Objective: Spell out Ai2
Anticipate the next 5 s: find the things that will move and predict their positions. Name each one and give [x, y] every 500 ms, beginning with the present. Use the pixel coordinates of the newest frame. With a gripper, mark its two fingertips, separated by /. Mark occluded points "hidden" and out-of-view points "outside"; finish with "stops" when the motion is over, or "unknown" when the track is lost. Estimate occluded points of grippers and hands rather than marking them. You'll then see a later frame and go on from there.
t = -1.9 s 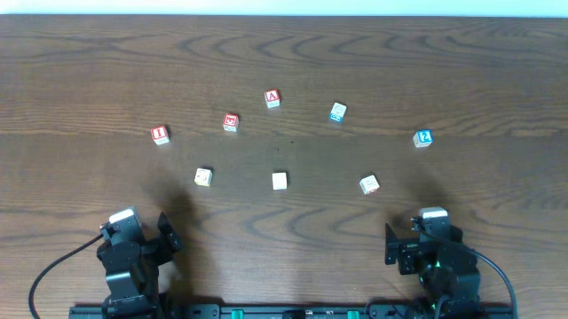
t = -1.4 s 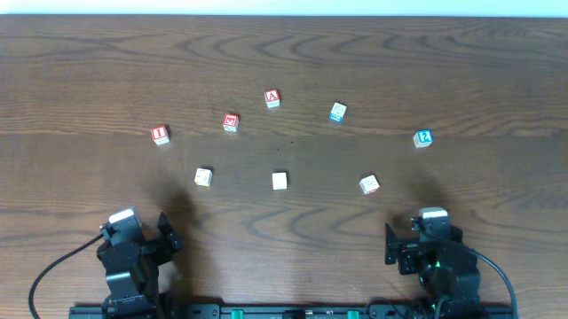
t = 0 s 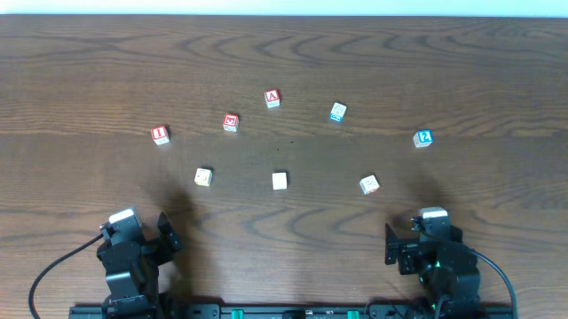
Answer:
robot's left gripper: [120, 232]/[161, 216] [128, 210]/[170, 199] [142, 200]/[184, 195] [121, 167]/[166, 161] [122, 130]/[163, 124] [140, 134]/[177, 127] [141, 138]/[177, 128] [140, 133]/[175, 122] [149, 135]/[169, 129] [154, 137]/[165, 133] [154, 136]/[164, 133]

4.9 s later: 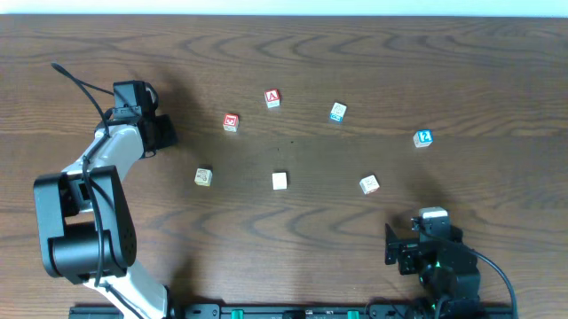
robot's left gripper: [154, 137]/[164, 133] [162, 131]/[171, 128] [258, 103]/[268, 105] [284, 130]/[294, 133] [283, 134]/[293, 135] [288, 138]/[298, 138] [286, 141]/[296, 141] [288, 142]/[298, 142] [286, 142]/[300, 142] [283, 142]/[305, 142] [282, 121]/[307, 123]

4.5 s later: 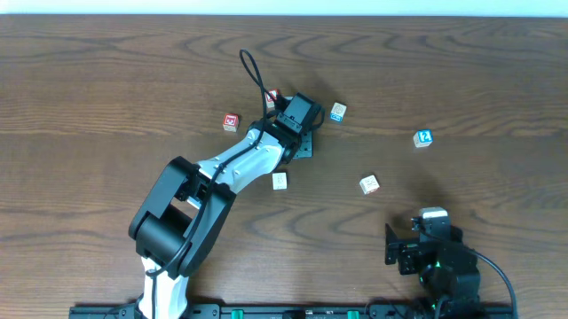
robot's left gripper: [283, 142]/[305, 142] [282, 121]/[307, 123] [259, 77]/[279, 76] [266, 88]/[283, 86] [262, 93]/[284, 89] [261, 99]/[282, 94] [266, 100]/[277, 97] [264, 105]/[274, 102] [264, 116]/[275, 115] [267, 132]/[277, 132] [268, 135]/[279, 134]

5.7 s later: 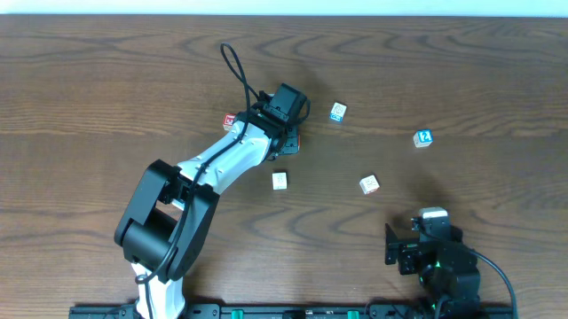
robot's left gripper: [272, 142]/[282, 141] [272, 142]/[282, 142] [273, 143]/[284, 142] [271, 143]/[286, 142] [271, 143]/[285, 142] [266, 128]/[267, 128] [271, 160]/[271, 160] [278, 162]/[278, 162] [280, 160]/[281, 160] [278, 152]/[278, 152] [276, 155]/[277, 155]

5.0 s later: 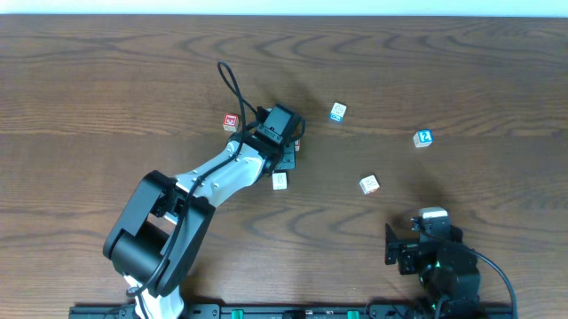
robot's left gripper: [276, 155]/[277, 155] [237, 125]/[238, 125] [150, 140]/[205, 135] [143, 153]/[198, 149] [144, 150]/[199, 145] [148, 147]/[202, 142] [148, 140]/[202, 135] stops
robot's right gripper: [388, 226]/[433, 221] [388, 226]/[433, 221] [388, 226]/[433, 221] [394, 191]/[443, 186] [410, 173]/[462, 170] [420, 143]/[471, 150] [430, 103]/[481, 107] [417, 106]/[461, 105] [407, 135]/[446, 126] [407, 146]/[443, 133] [412, 145]/[442, 134]

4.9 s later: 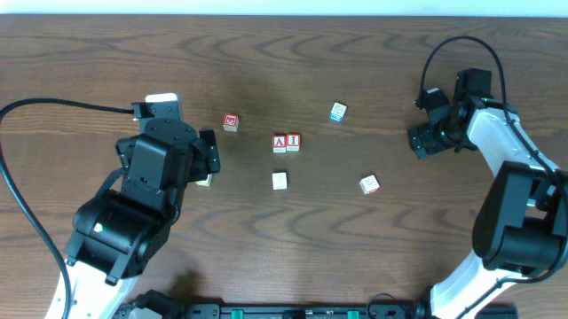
blue number 2 block: hidden hidden [422, 138] [423, 138] [410, 127] [348, 117] hidden hidden hidden hidden hidden
robot's left gripper: [148, 137]/[202, 131] [148, 137]/[202, 131] [148, 137]/[202, 131] [148, 137]/[202, 131] [148, 138]/[202, 131] [108, 169]/[165, 157] [103, 181]/[161, 168] stops
robot's right gripper: [412, 146]/[443, 134] [412, 145]/[437, 136] [416, 138]/[433, 131] [419, 136]/[428, 132] [410, 129]/[419, 126] [342, 109]/[350, 105] [288, 137]/[298, 134] [308, 137]/[318, 135] stops

